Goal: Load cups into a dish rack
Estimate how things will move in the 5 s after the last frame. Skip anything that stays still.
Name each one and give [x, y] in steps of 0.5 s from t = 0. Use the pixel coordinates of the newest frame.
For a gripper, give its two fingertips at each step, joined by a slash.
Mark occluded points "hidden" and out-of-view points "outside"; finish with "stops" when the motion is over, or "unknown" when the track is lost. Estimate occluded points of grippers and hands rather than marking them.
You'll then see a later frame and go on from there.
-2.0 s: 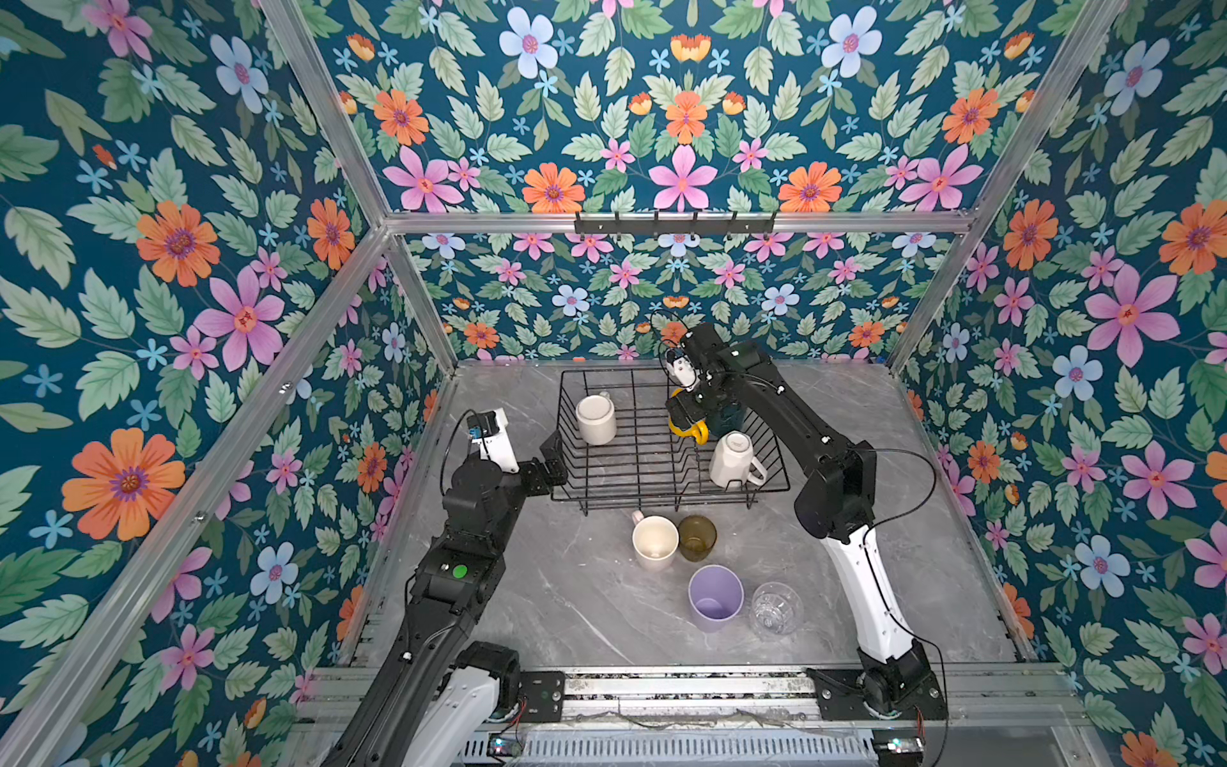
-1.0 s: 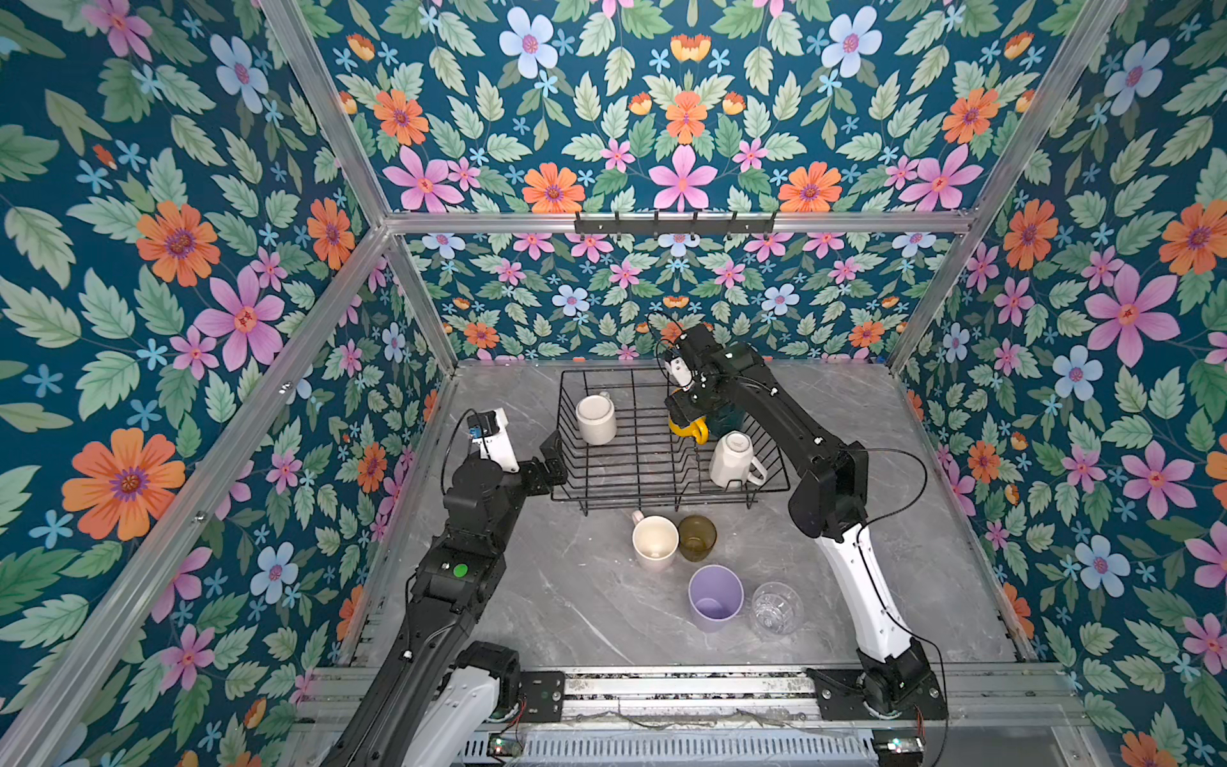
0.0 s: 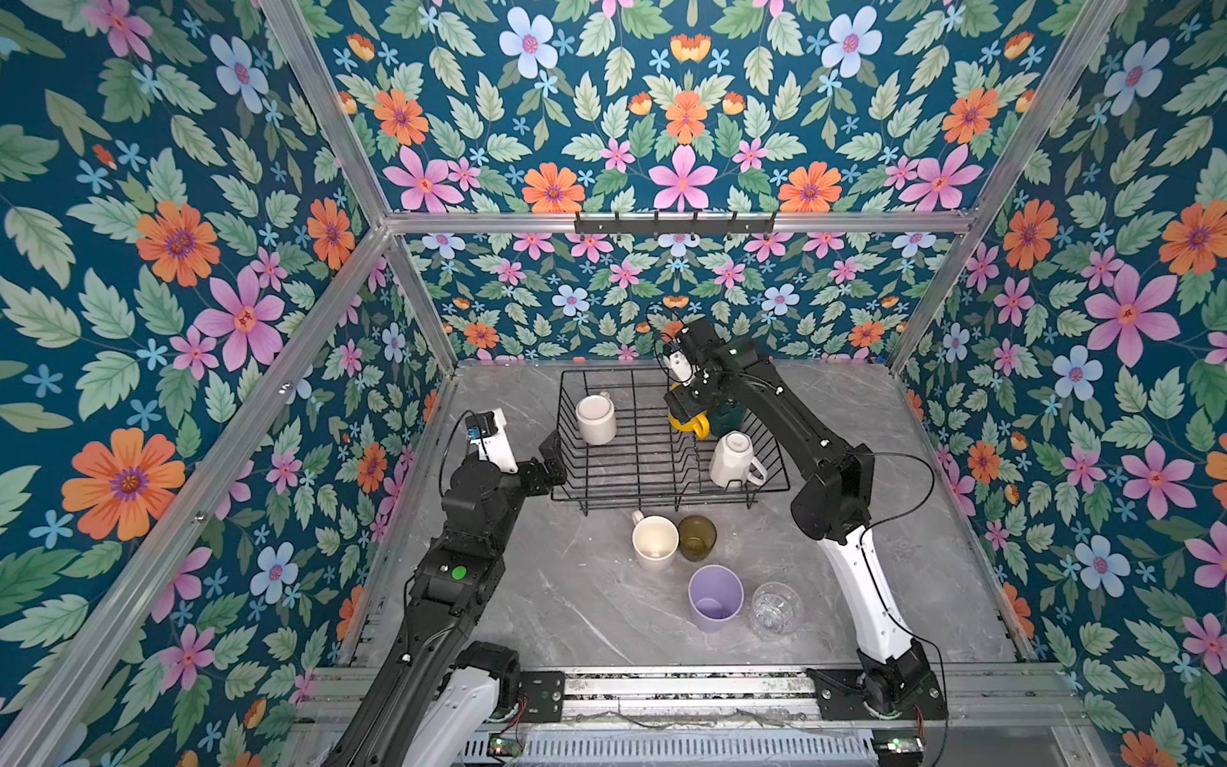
robot's left gripper: [506, 440]/[557, 433] [506, 441]/[557, 434] [506, 441]/[557, 435] [505, 442]/[556, 435] [506, 443]/[557, 435] [505, 442]/[557, 435] [510, 449]/[560, 442] [543, 477]/[578, 473] [586, 504]/[613, 503] [616, 532]/[640, 532] [624, 546]/[647, 546]
robot's right gripper: [675, 413]/[706, 394] [677, 414]/[707, 394] [677, 429]/[706, 408] [677, 436]/[705, 416] [676, 437]/[705, 417] [671, 434]/[703, 413] [678, 421]/[714, 402] [696, 431]/[735, 418] [706, 436]/[745, 426] [708, 442]/[747, 433] [713, 446]/[752, 437]

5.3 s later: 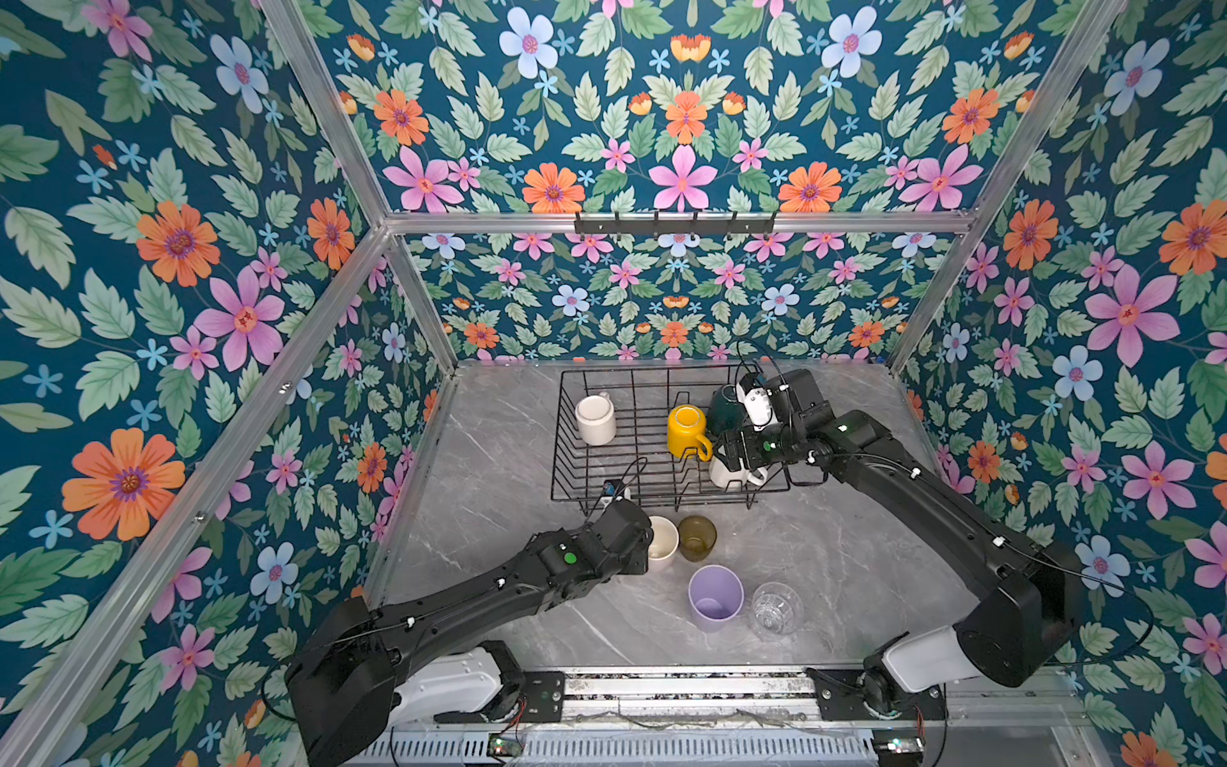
pale pink mug: [656, 539] [654, 542] [650, 545] [637, 546] [631, 530] [640, 495] [648, 462] [658, 465] stops
robot's left gripper: [624, 545]/[647, 545] [623, 542]/[645, 542] [620, 546]/[639, 546] [624, 550]/[626, 550] [607, 524]/[611, 524] [620, 483]/[623, 485] [629, 456]/[631, 457] [645, 456]/[646, 457] stops
robot's right gripper: [715, 451]/[754, 442] [716, 454]/[756, 445] [716, 452]/[755, 443] [715, 453]/[753, 444] [711, 445]/[746, 439] [703, 442]/[719, 440] [709, 449]/[716, 441] [705, 447]/[707, 436] [686, 459]/[686, 445] [675, 464]/[675, 453] [668, 468]/[668, 457]

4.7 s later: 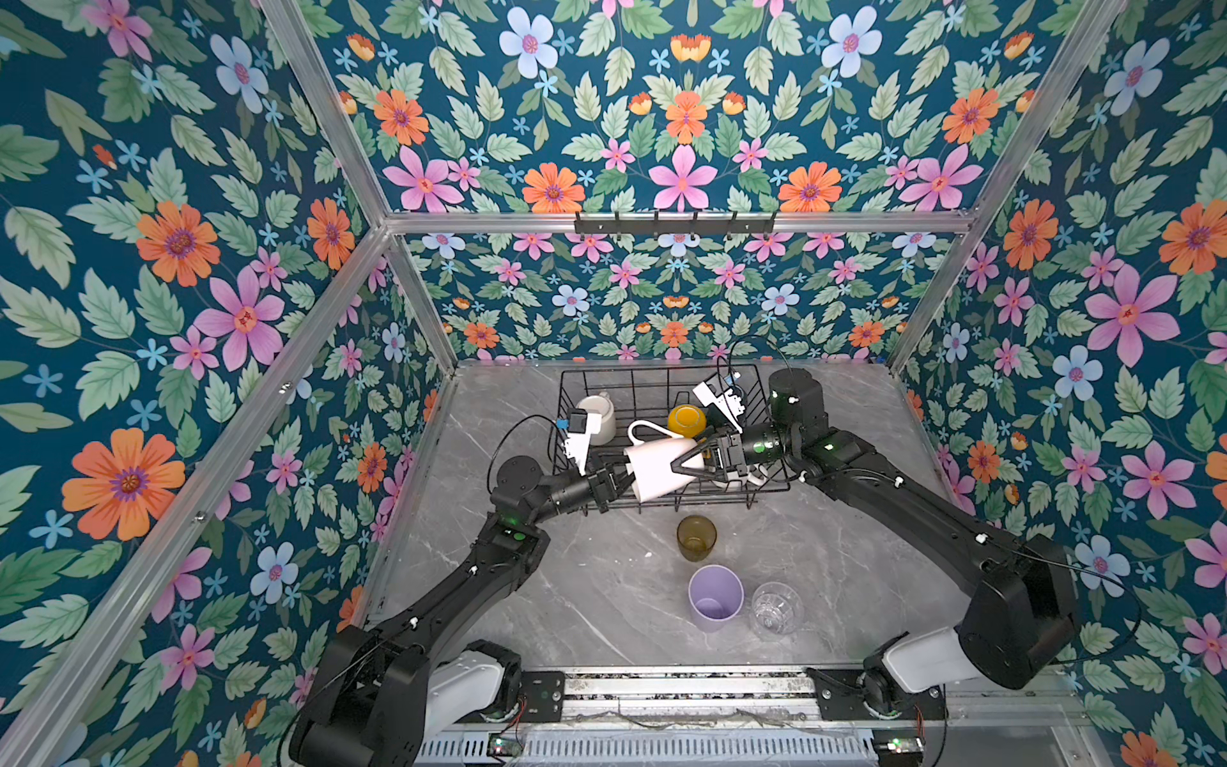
robot's right gripper: [672, 465]/[673, 454] [666, 468]/[667, 458] [668, 468]/[667, 459] [659, 473]/[661, 461] [661, 475]/[661, 465] [661, 475]/[661, 465] [663, 476]/[664, 466] [662, 473]/[665, 463] [662, 475]/[669, 465] [689, 451]/[697, 441] [675, 459]/[681, 447]

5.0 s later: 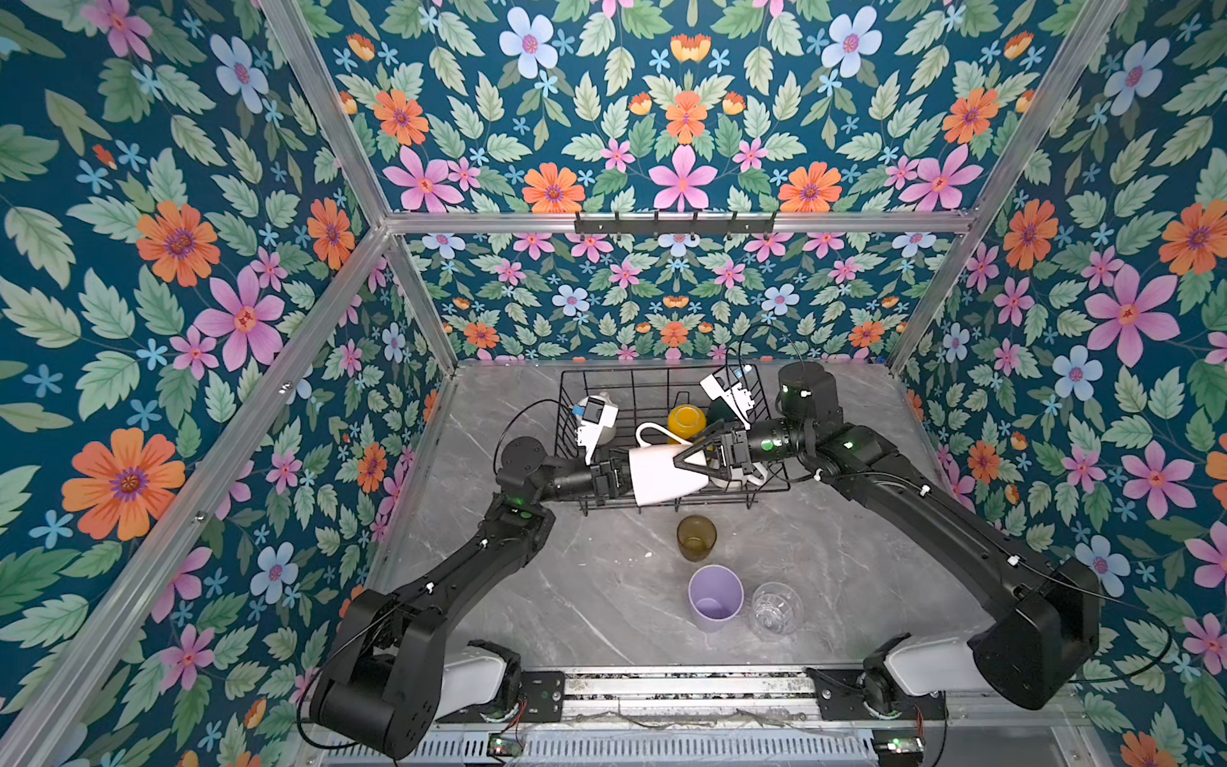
pale pink mug: [667, 470] [668, 462] [669, 456] [666, 454] [661, 454] [661, 453] [664, 451] [670, 448] [674, 445] [683, 445] [693, 446]
robot's left gripper: [660, 462]/[661, 463] [660, 455]/[661, 456] [661, 450]/[662, 451] [661, 451]/[662, 452] [661, 447]/[663, 449] [660, 445]/[662, 447] [657, 443]/[661, 446] [650, 441]/[657, 445] [645, 439]/[653, 441] [624, 432]/[634, 432] [580, 411]/[600, 410]
robot's right gripper: [675, 459]/[681, 446] [673, 461]/[680, 448] [668, 463]/[676, 450] [665, 462]/[672, 452] [664, 463]/[670, 453] [663, 461]/[670, 451] [666, 458]/[674, 449] [672, 455]/[682, 447] [675, 453]/[686, 446] [683, 452]/[696, 446] [694, 453]/[713, 446]

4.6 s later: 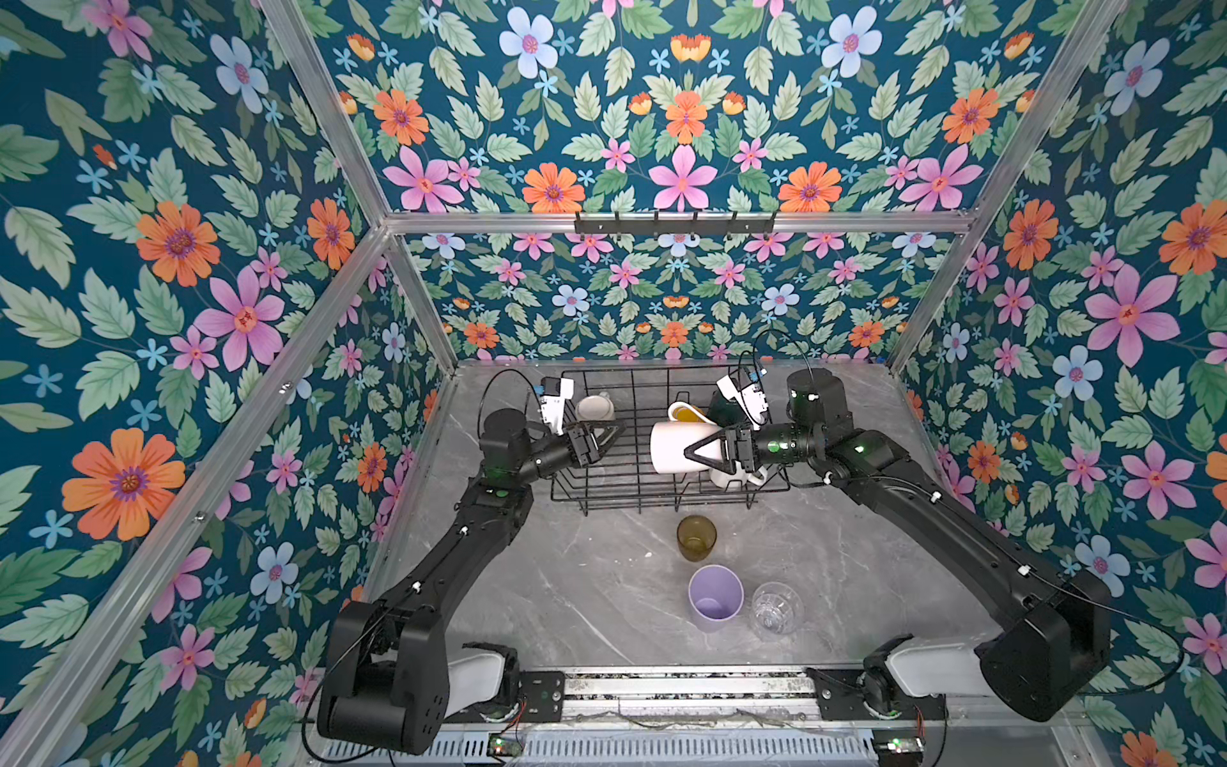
robot's left gripper: [612, 425]/[624, 424] [570, 410]/[593, 409] [549, 412]/[576, 411] [542, 418]/[570, 416] [538, 422]/[567, 420] [537, 424]/[566, 423] stops
robot's right gripper: [686, 451]/[700, 444] [696, 454]/[718, 447] [702, 453]/[727, 445] [706, 455]/[735, 446] [703, 452]/[733, 441] [695, 460]/[723, 446] stops

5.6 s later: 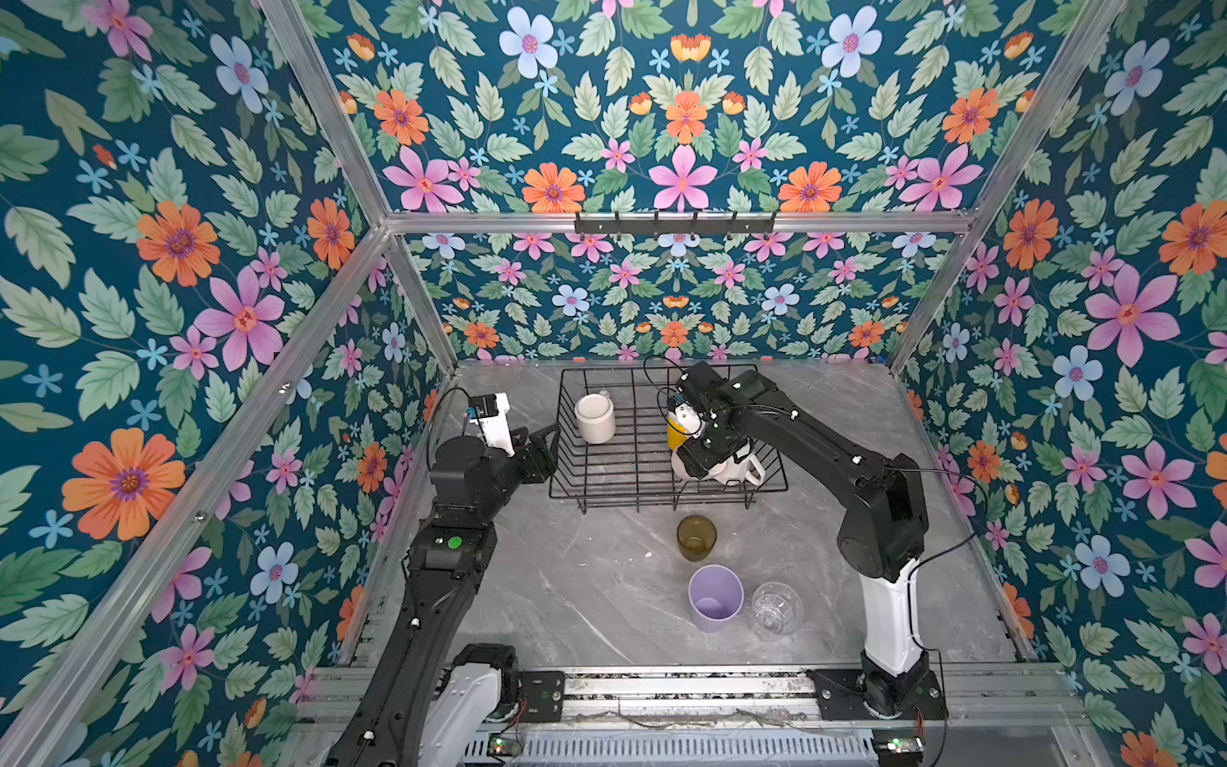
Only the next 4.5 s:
robot's right gripper: [691, 472]/[718, 452] [698, 469]/[724, 447] [695, 471]/[719, 446] [698, 468]/[722, 444] [699, 478]/[721, 451] [692, 484]/[713, 458] [690, 488]/[712, 461] [686, 484]/[712, 456] [693, 469]/[724, 446] [723, 471]/[760, 457]

